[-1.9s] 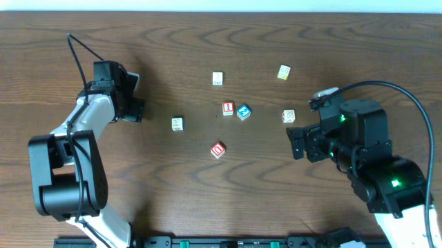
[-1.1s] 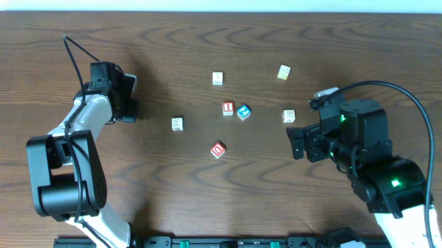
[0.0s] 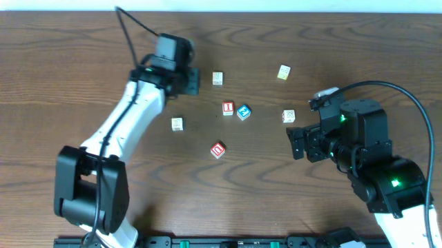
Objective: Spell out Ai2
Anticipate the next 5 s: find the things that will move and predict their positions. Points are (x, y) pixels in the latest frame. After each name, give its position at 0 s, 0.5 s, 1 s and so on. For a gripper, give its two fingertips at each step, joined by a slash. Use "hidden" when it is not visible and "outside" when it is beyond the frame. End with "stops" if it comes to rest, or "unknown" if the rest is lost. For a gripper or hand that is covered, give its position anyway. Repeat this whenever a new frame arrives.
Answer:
robot's left gripper: (185, 78)/(193, 79) (206, 97)/(214, 98) (209, 103)/(217, 102) (213, 104)/(220, 104) (210, 104)/(218, 103) (212, 105)/(219, 105) (211, 105)/(220, 105) (210, 106)/(220, 105) (210, 107)/(216, 107) (208, 111)/(209, 111) (216, 110)/(217, 110)

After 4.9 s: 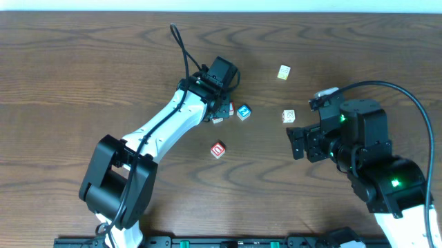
robot's left gripper: (213, 108)/(214, 108) (224, 116)/(225, 116) (224, 121)/(225, 121) (224, 120)/(225, 120) (223, 114)/(224, 114) (222, 111)/(223, 111) (224, 102)/(224, 102) (198, 106)/(199, 107) (204, 117)/(205, 117) (214, 121)/(214, 121) (216, 116)/(217, 116)

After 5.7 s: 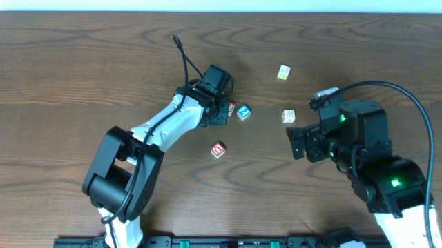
robot's left gripper: (215, 115)/(216, 115) (216, 113)/(217, 113) (214, 114)/(214, 114) (194, 100)/(194, 100) (142, 92)/(171, 90) (142, 86)/(175, 87) (131, 85)/(165, 84) stops
robot's right gripper: (288, 130)/(326, 119) (288, 130)/(326, 119) (288, 130)/(326, 119) (288, 130)/(326, 119) (289, 130)/(327, 119) (270, 107)/(304, 103) (257, 119)/(257, 119) (253, 117)/(253, 117) (255, 116)/(255, 116) (251, 115)/(251, 115) (246, 112)/(246, 112)

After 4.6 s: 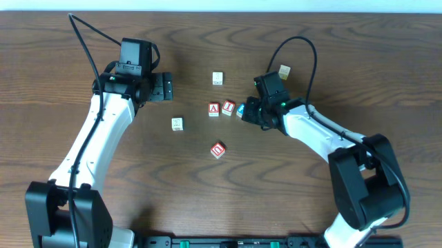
blue number 2 block: (242, 111) (240, 110) (240, 110) (240, 110) (239, 109) (238, 108) (236, 107) stops
robot's right gripper: (250, 113)/(250, 113) (246, 112)/(246, 112) (245, 111)/(245, 111) (251, 112)/(251, 112) (250, 112)/(250, 112) (247, 108)/(247, 108) (244, 108)/(244, 108) (241, 107)/(241, 107) (240, 107)/(240, 107) (240, 100)/(240, 100) (237, 97)/(237, 97)

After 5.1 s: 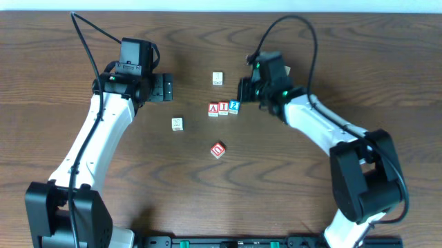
robot's left gripper: (131, 83)/(164, 85) (91, 59)/(138, 59) (22, 117)/(87, 117) (41, 167)/(95, 159) (76, 162)/(116, 153) (90, 165)/(126, 156) (94, 166)/(129, 158) stops
robot's right gripper: (239, 87)/(239, 87) (237, 42)/(270, 38) (245, 44)/(280, 39) (248, 67)/(283, 64) (248, 67)/(283, 65) (248, 67)/(283, 65) (248, 67)/(283, 65) (248, 67)/(283, 65) (282, 92)/(324, 74) (307, 151)/(346, 142) (303, 157)/(340, 150)

